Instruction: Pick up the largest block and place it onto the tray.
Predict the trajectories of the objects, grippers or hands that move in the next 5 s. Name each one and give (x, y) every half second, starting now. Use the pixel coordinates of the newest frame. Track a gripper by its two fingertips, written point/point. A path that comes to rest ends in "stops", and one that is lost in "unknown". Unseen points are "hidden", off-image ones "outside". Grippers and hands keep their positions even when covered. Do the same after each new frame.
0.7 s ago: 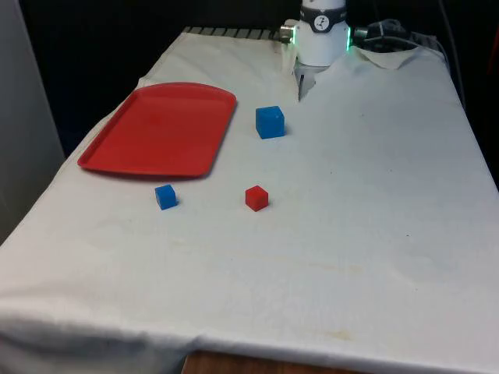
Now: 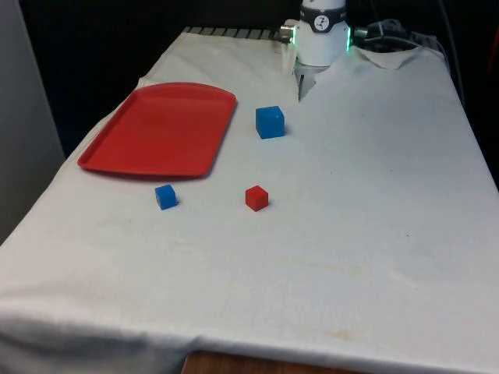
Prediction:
robot gripper: outside outside (284, 35)/(337, 37) (278, 49)/(329, 51) (267, 71)/(317, 73) (251, 92)/(298, 94) (250, 101)/(295, 102) (250, 110)/(294, 110) (250, 117)/(292, 117) (254, 121)/(287, 121) (256, 119)/(284, 119)

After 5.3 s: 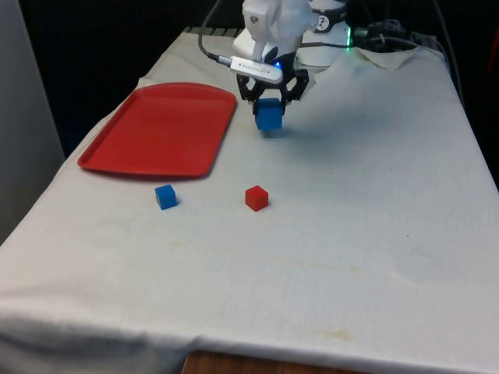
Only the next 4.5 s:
large blue cube: (269, 114) (256, 106) (243, 98) (227, 91) (204, 87) (183, 95) (167, 109) (159, 120) (160, 129) (160, 129)
robot gripper: (255, 114)/(282, 114) (242, 106)/(270, 106) (229, 98)/(258, 98) (212, 91)/(241, 92) (189, 86)/(219, 87) (168, 94)/(198, 95) (152, 108)/(181, 109) (143, 118)/(173, 120) (135, 115)/(181, 116) (129, 106)/(177, 108)

